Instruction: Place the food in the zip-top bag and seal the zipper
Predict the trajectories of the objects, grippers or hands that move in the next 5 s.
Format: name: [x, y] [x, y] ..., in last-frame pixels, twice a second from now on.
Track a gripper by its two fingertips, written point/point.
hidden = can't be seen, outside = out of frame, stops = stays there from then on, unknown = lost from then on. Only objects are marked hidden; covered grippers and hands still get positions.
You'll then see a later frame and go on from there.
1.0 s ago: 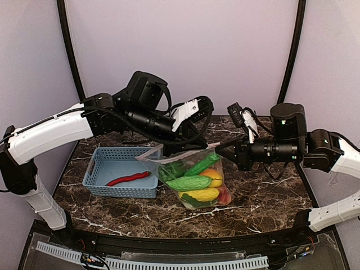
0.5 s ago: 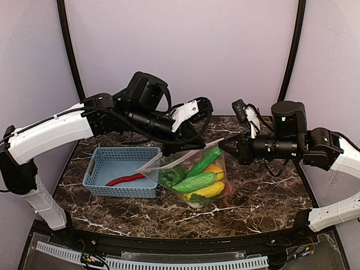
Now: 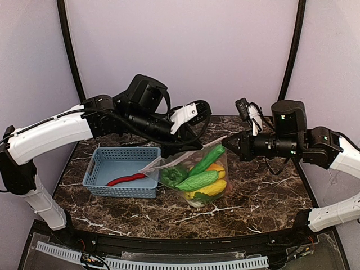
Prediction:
clear zip-top bag of toy produce: [196, 173] [197, 172] [199, 171] [200, 169] [202, 168] [205, 166] [208, 164] [211, 163] [210, 163] [209, 164] [208, 198]
left gripper: [202, 146]/[201, 148] [197, 149]/[196, 151] [194, 150]/[192, 152] [189, 150]/[187, 152] [186, 151]/[185, 153] [184, 150]/[183, 153] [179, 150]/[178, 152] [174, 149]/[173, 151] [171, 149]/[170, 151] [172, 149]/[171, 152] [171, 143]/[169, 146]
right gripper: [222, 141]/[222, 143] [224, 139]/[224, 142] [227, 137]/[227, 140] [230, 135]/[230, 138] [233, 133]/[233, 136] [236, 132]/[236, 135] [241, 131]/[241, 134] [243, 131]/[243, 133] [243, 130]/[243, 133] [239, 130]/[239, 132] [237, 128]/[238, 131]

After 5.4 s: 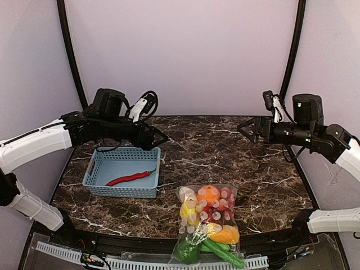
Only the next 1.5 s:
left gripper: [169, 138]/[168, 140] [133, 139]/[132, 142] [104, 131]/[102, 134] [95, 138]/[94, 141]
right gripper: [237, 127]/[237, 130] [249, 132]/[249, 135] [277, 132]/[277, 136] [279, 135]/[280, 139]

